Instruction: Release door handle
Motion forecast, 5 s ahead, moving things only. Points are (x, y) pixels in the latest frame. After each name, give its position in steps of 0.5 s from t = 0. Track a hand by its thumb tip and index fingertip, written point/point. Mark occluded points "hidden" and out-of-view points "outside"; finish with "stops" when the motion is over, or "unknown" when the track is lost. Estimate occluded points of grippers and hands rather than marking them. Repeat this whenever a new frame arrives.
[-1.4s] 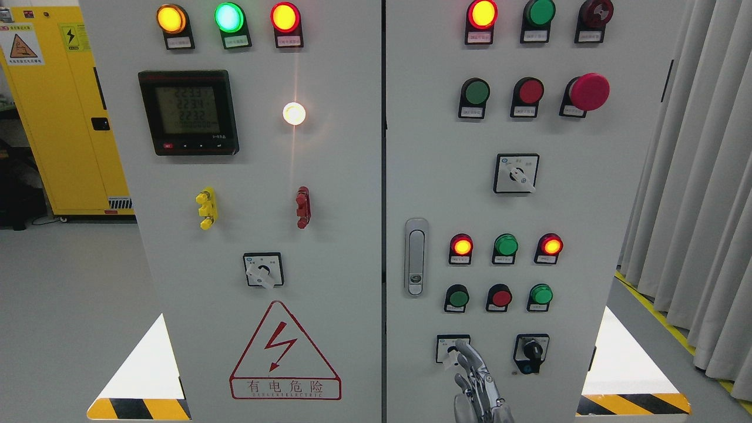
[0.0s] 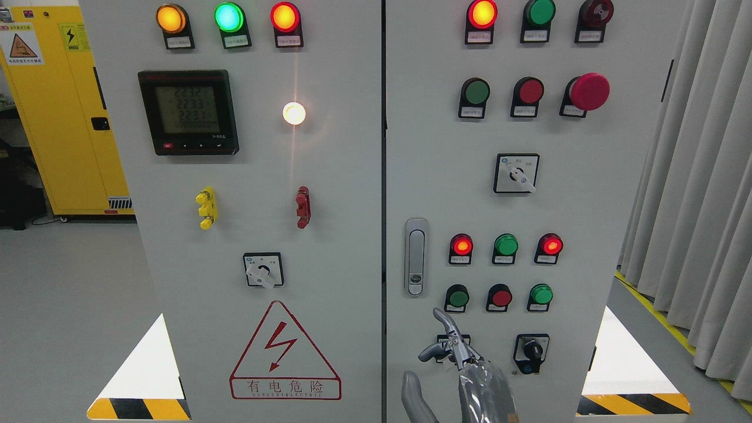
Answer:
five-fingered robot hand: (409, 374)/(436, 311) (405, 362)/(429, 300) (401, 351)/(423, 289) (397, 340)/(416, 279) (396, 337)/(415, 278) (396, 333)/(415, 276) (397, 333)/(415, 276) (396, 335)/(415, 277) stops

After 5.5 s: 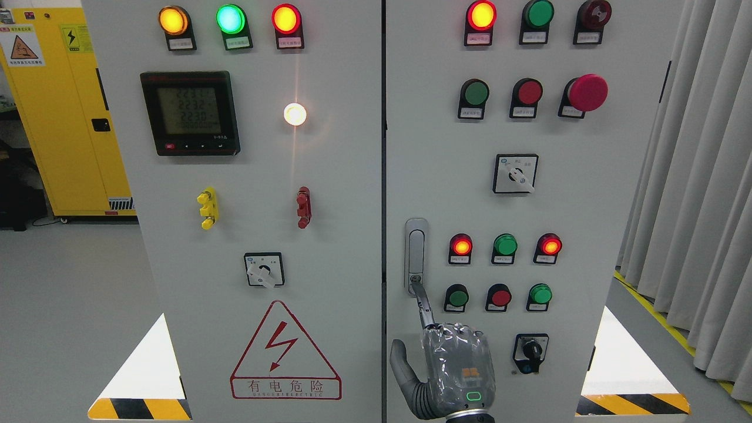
five-fingered robot hand: (397, 342)/(415, 282) (397, 345)/(415, 285) (397, 348)/(416, 289) (397, 348)/(415, 290) (398, 347)/(415, 302) (400, 346)/(415, 321) (402, 345)/(415, 340) (396, 337)/(424, 349) (392, 320)/(431, 340) (390, 299)/(431, 320) (391, 286)/(432, 307)

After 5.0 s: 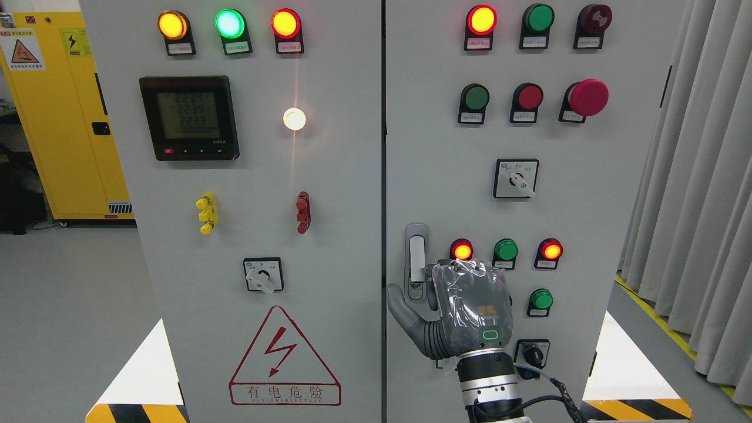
five-fingered robot hand: (391, 286)/(432, 307) (398, 282)/(437, 304) (399, 277)/(437, 301) (403, 276)/(439, 300) (404, 276)/(440, 300) (409, 274)/(441, 301) (412, 272)/(442, 300) (412, 272)/(443, 300) (413, 274)/(445, 301) stops

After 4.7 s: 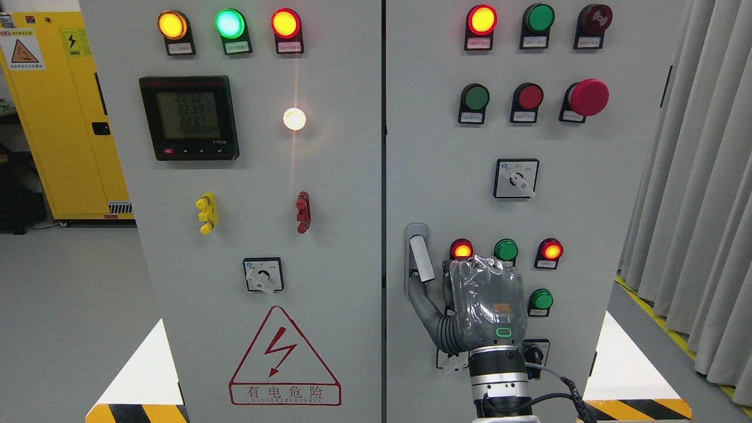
five-fingered robot hand: (415, 276)/(448, 303) (420, 274)/(449, 304) (425, 271)/(451, 302) (430, 268)/(455, 299) (432, 267)/(458, 297) (433, 267)/(460, 295) (435, 266)/(463, 293) (437, 265)/(464, 292) (438, 265)/(465, 292) (440, 261)/(467, 289) (440, 258)/(468, 287)

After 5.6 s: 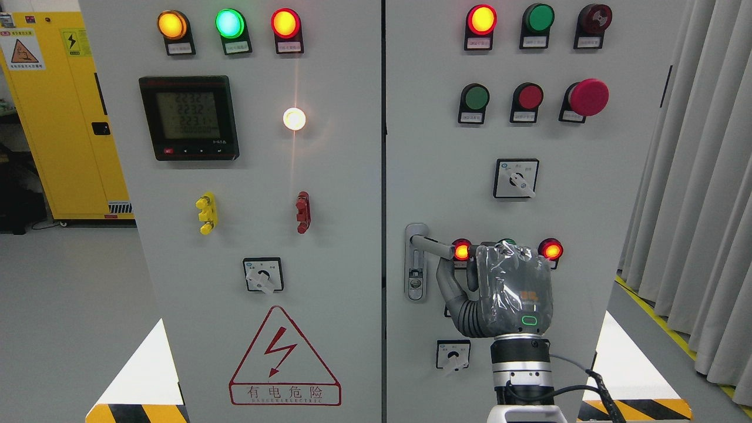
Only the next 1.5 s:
five-fingered robot hand: (444, 260)/(472, 288) (460, 278)/(482, 287) (475, 296)/(493, 286) (491, 314)/(503, 284)

